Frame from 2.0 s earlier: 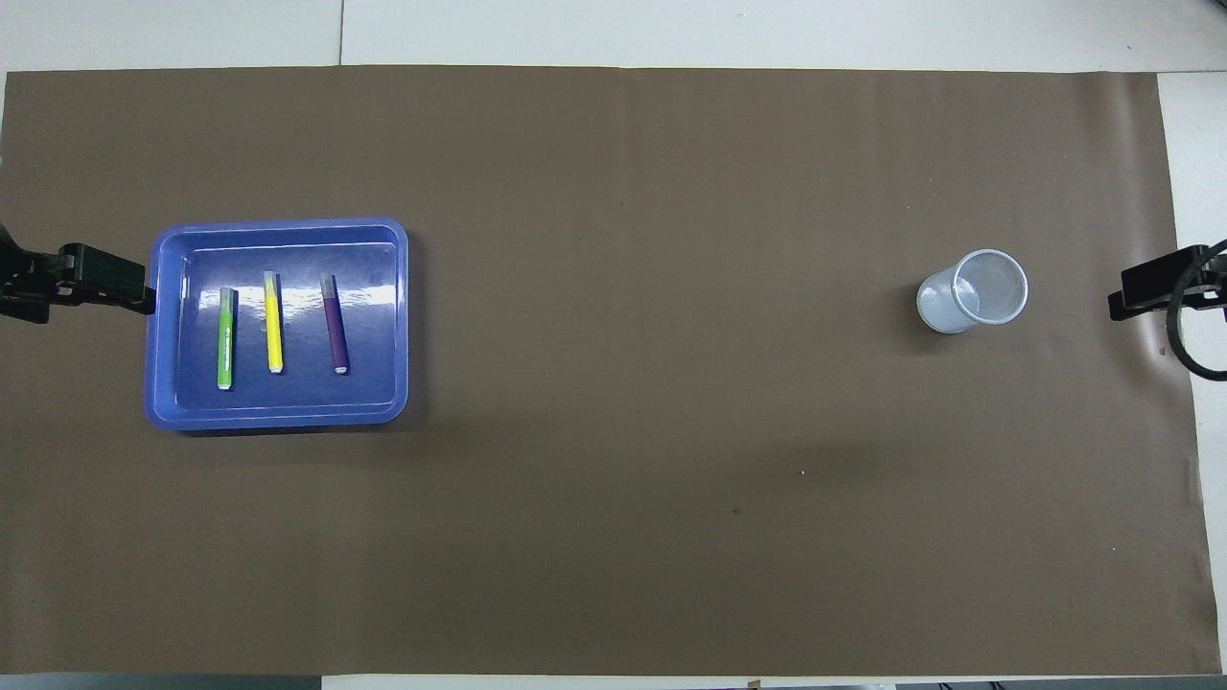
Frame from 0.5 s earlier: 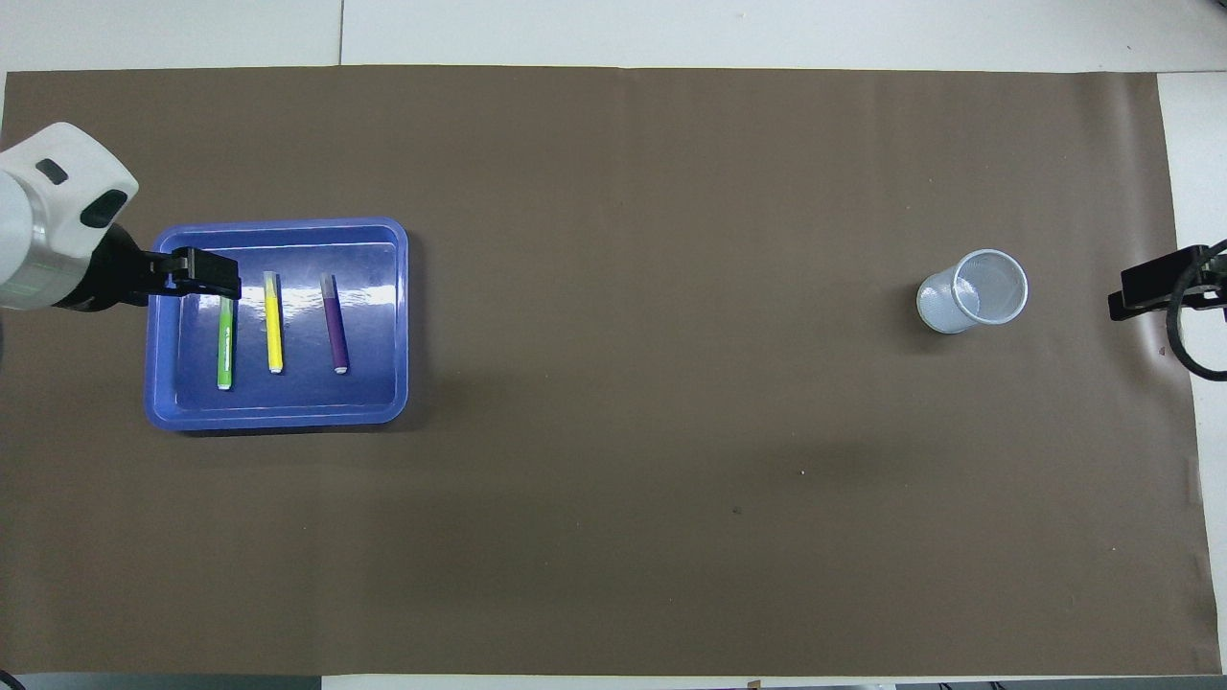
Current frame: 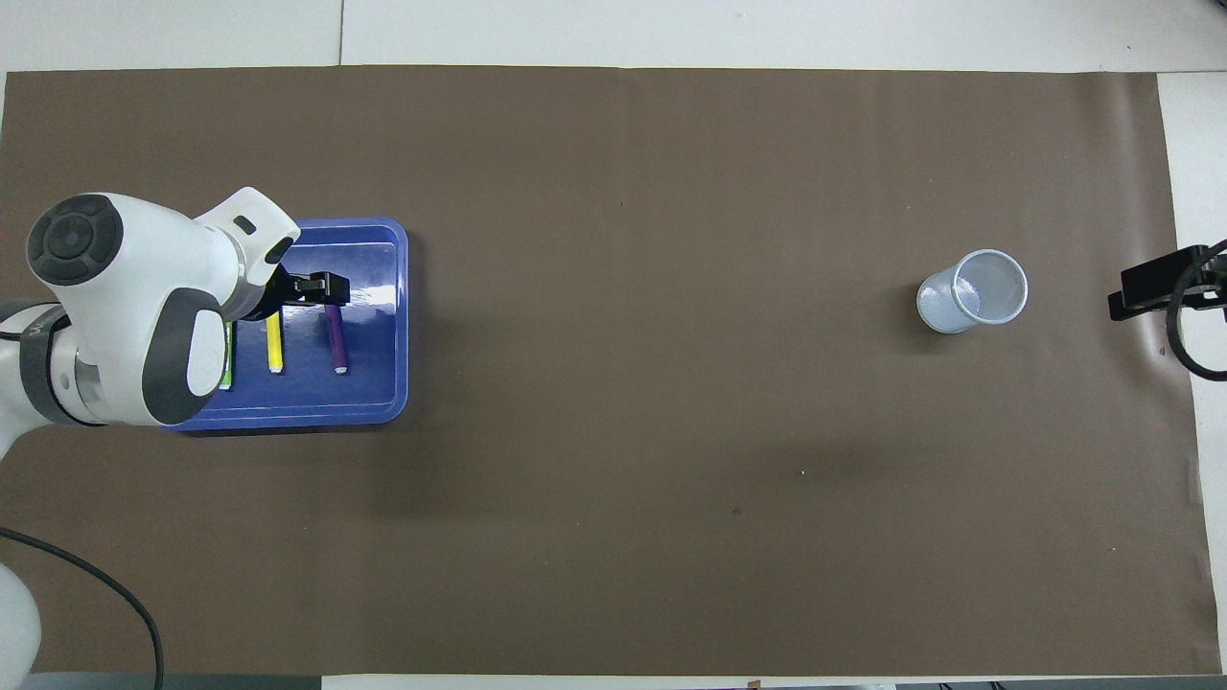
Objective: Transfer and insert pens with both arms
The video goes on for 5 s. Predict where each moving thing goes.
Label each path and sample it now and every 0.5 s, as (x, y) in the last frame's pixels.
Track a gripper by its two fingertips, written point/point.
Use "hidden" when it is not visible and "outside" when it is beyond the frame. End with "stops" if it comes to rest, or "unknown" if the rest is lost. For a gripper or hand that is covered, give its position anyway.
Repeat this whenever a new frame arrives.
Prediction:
purple pen: (334, 324) (334, 324) (328, 326) (319, 314) (340, 294) (500, 271) (665, 285) (696, 280) stops
robot's left gripper: (337, 297)/(275, 302) (348, 299)/(299, 303) (331, 301)/(319, 302) (317, 289)/(305, 292) (361, 256)/(350, 265) (501, 249)/(494, 263) (632, 271)/(630, 287) (660, 269)/(660, 285) (663, 272)/(662, 288) stops
robot's right gripper: (1225, 312)/(1119, 308) (1225, 312)/(1119, 308) (1203, 315)/(1105, 306) (1150, 321)/(1077, 302) (1087, 332)/(1011, 322) (946, 333)/(894, 308) (809, 346)/(778, 298) (770, 346)/(740, 304) (767, 322)/(745, 289) (748, 310)/(727, 281) (740, 307)/(725, 287)

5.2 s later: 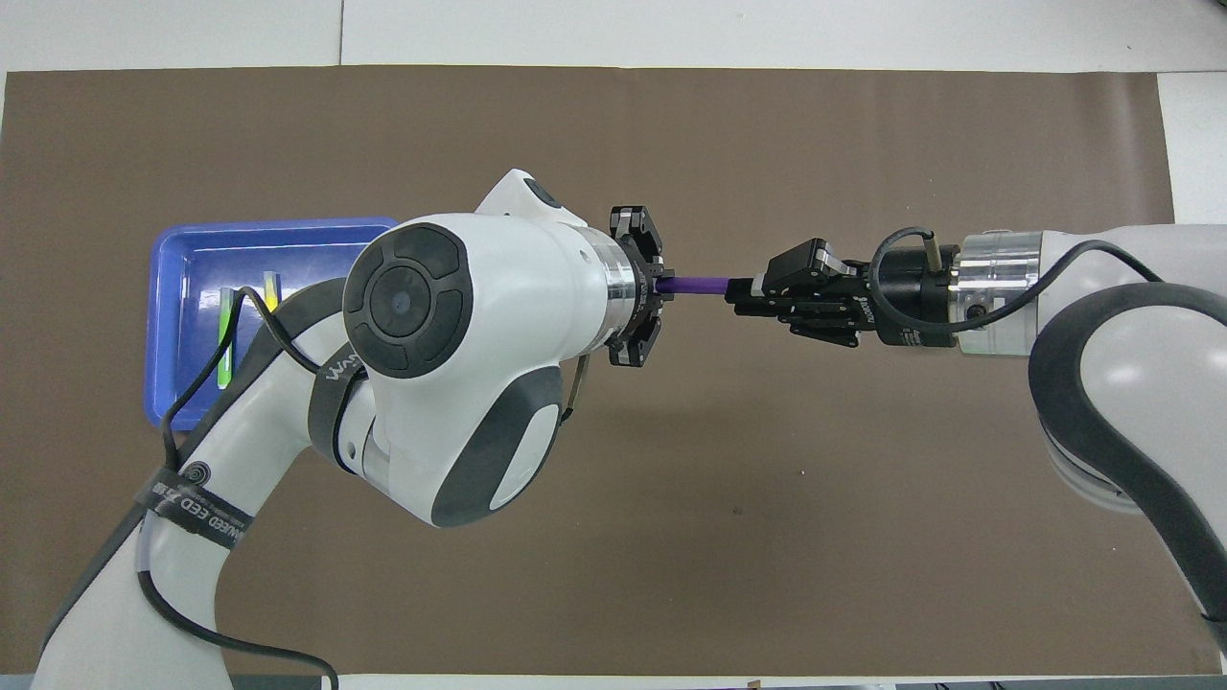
purple pen: (698, 286) (698, 286) (698, 287) (747, 300) (912, 291) (1004, 266) (1007, 277) (1003, 293) (993, 296) (984, 297) hidden
yellow pen: (272, 322) (272, 322) (272, 322) hidden (272, 322) (272, 322) (272, 322) (272, 322) (271, 321) (286, 312) (351, 293)
robot's left gripper: (661, 274)/(661, 291) (660, 274)/(660, 291) (663, 261)/(660, 317) (604, 230)/(570, 312) (469, 251)/(407, 293) (340, 288)/(273, 301) (307, 298)/(239, 302) (297, 319)/(257, 323) (278, 321)/(266, 322) (272, 306)/(260, 309) (358, 278)/(346, 285)
robot's right gripper: (735, 302)/(728, 292) (735, 302)/(728, 292) (735, 301)/(728, 291) (797, 314)/(786, 308) (984, 290)/(969, 295) (1048, 244)/(1034, 256) (1043, 268)/(1030, 280) (1037, 287)/(1022, 299) (1053, 264)/(992, 312) (984, 277)/(923, 302) (865, 291)/(821, 260)

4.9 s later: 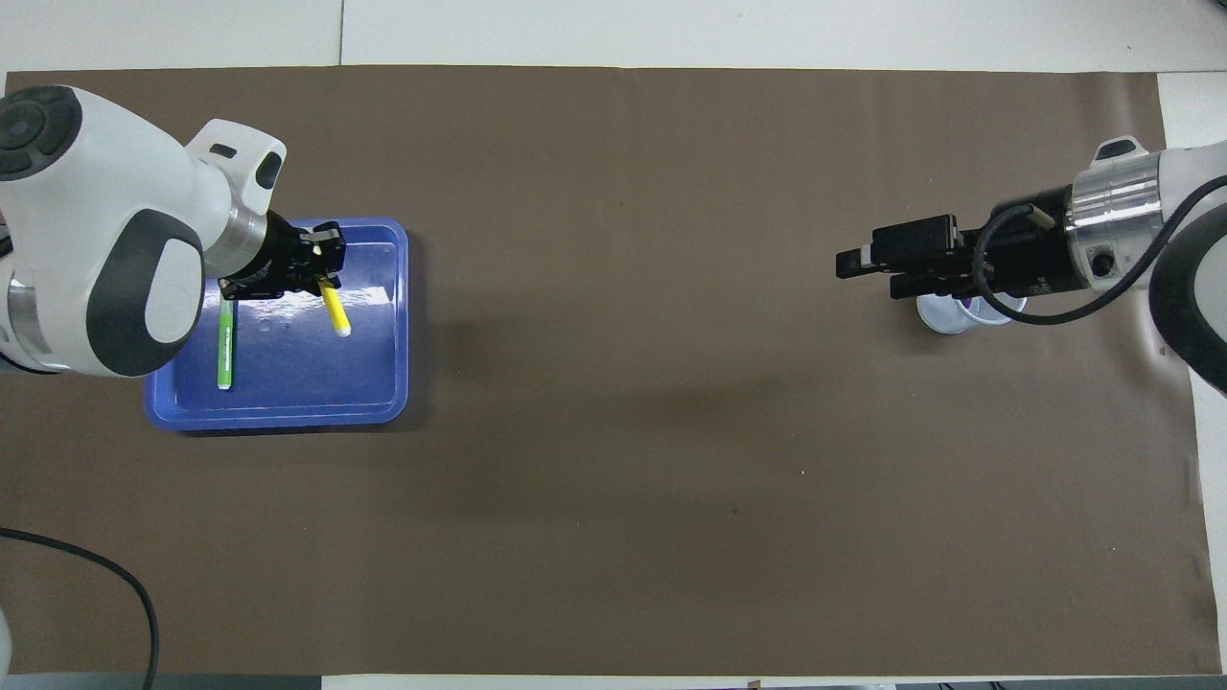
yellow pen: (326, 291) (444, 300) (594, 307) (676, 308) (692, 303) (692, 301) (692, 300) (700, 302) (754, 313) (921, 293) (1019, 278)
robot's left gripper: (323, 282)/(311, 287) (490, 296)/(480, 307) (613, 299)/(608, 314) (660, 297)/(658, 313) (678, 290)/(676, 306) (678, 290)/(676, 305) (678, 289)/(676, 305) (676, 276)/(667, 317) (593, 247)/(546, 311) (410, 249)/(348, 283) (278, 280)/(209, 289)
robot's right gripper: (889, 287)/(839, 267) (795, 299)/(767, 248) (752, 327)/(730, 276) (731, 326)/(715, 291) (724, 322)/(714, 300) (722, 319)/(714, 303) (720, 315)/(715, 305) (722, 315)/(717, 304) (851, 310)/(841, 305) (1020, 266)/(1008, 275) (1061, 241)/(1050, 253)

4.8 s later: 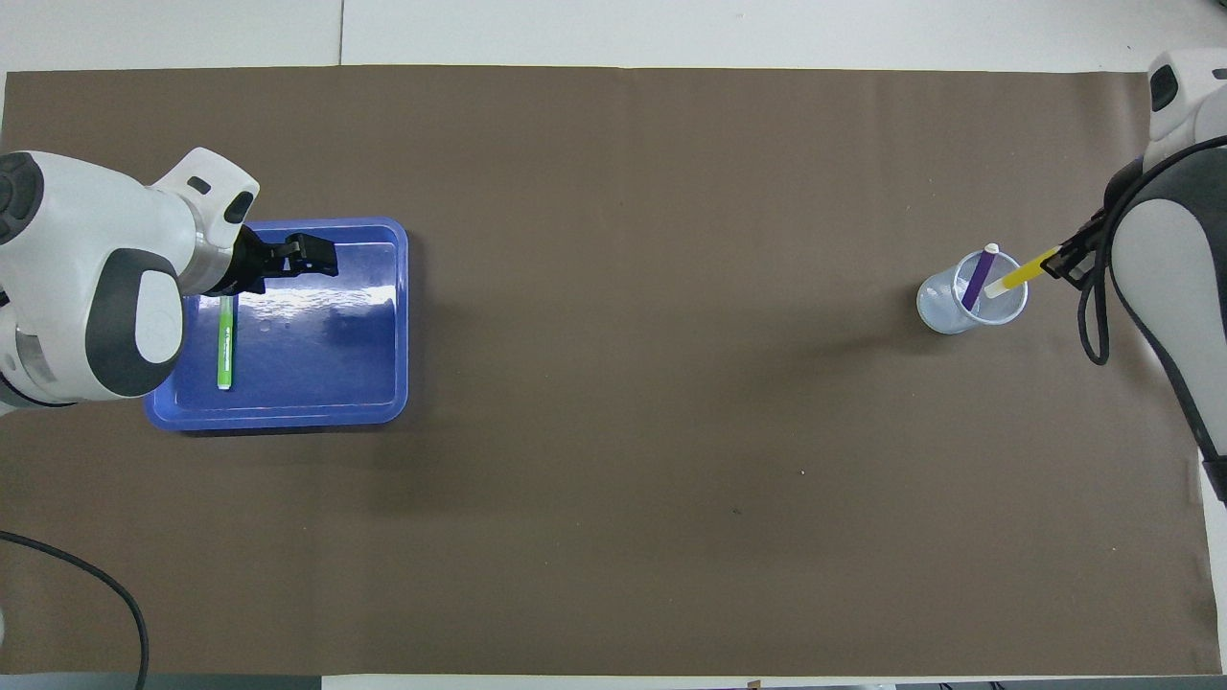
yellow pen: (1026, 272) (1013, 283) (1002, 292) (979, 302) hidden hidden hidden hidden hidden hidden hidden
green pen: (226, 339) (226, 339) (227, 339) (230, 340) (249, 338) (363, 310) (530, 283) (613, 282) (642, 298) (660, 310) (661, 309)
robot's left gripper: (333, 265)/(266, 284) (255, 296)/(188, 300) (268, 321)/(209, 324) (229, 322)/(217, 323) (247, 320)/(235, 322) (333, 283)/(321, 290) (522, 264)/(514, 276) (592, 263)/(588, 277) (630, 287)/(626, 301) (640, 291)/(636, 306) (641, 292)/(638, 307)
robot's right gripper: (1065, 255)/(1053, 267) (1041, 266)/(1030, 277) (1043, 276)/(1022, 299) (1028, 262)/(970, 316) (876, 292)/(813, 296) (788, 286)/(742, 251) (716, 323)/(684, 273) (696, 337)/(671, 291) (688, 333)/(670, 299) (683, 329)/(674, 313) (683, 329)/(677, 317)

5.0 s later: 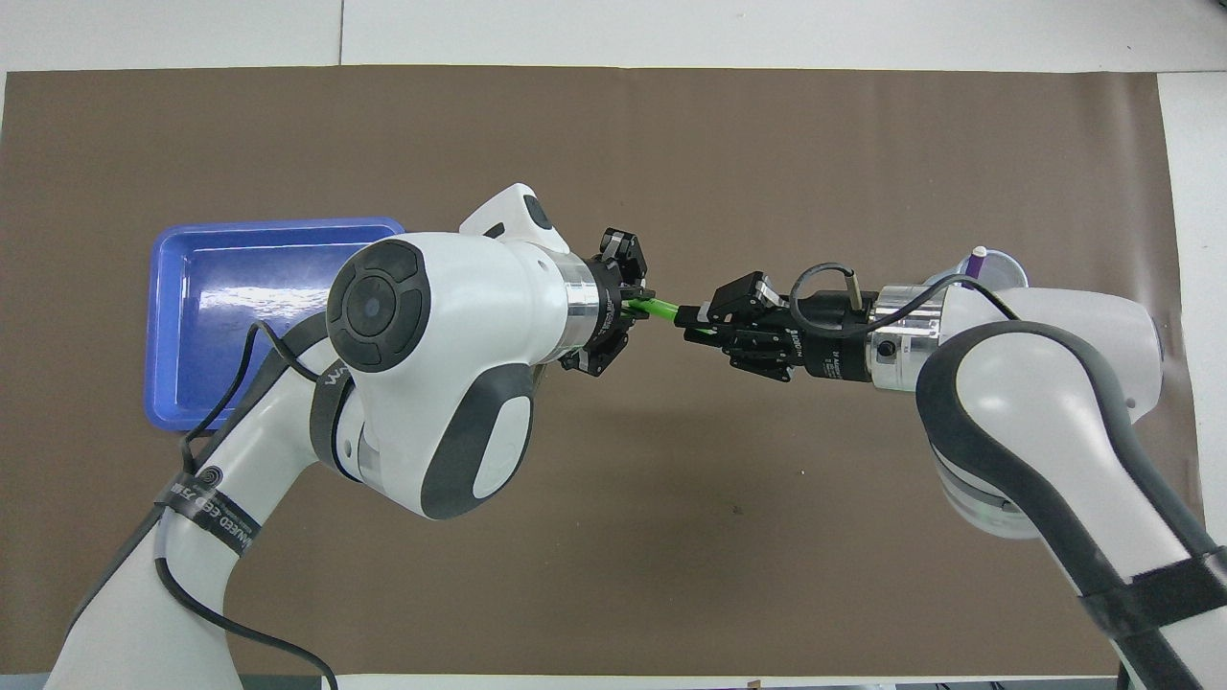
green pen: (661, 309) (767, 312) (981, 314) (1047, 269) (1032, 286) (1012, 302) (974, 309) stops
robot's left gripper: (642, 292)/(638, 307) (615, 261)/(583, 327) (469, 243)/(407, 292) (286, 254)/(209, 280) (186, 288)/(93, 305) (134, 300)/(34, 317) (129, 306)/(29, 323) (137, 308)/(37, 324) stops
robot's right gripper: (684, 329)/(677, 317) (779, 327)/(769, 318) (1021, 311)/(1006, 315) (1086, 258)/(1072, 271) (1062, 282)/(1050, 295) (1090, 269)/(1050, 308) (1161, 285)/(1061, 322) (1205, 318)/(1095, 331) outside/(1119, 328) outside/(1118, 326) outside/(1127, 324)

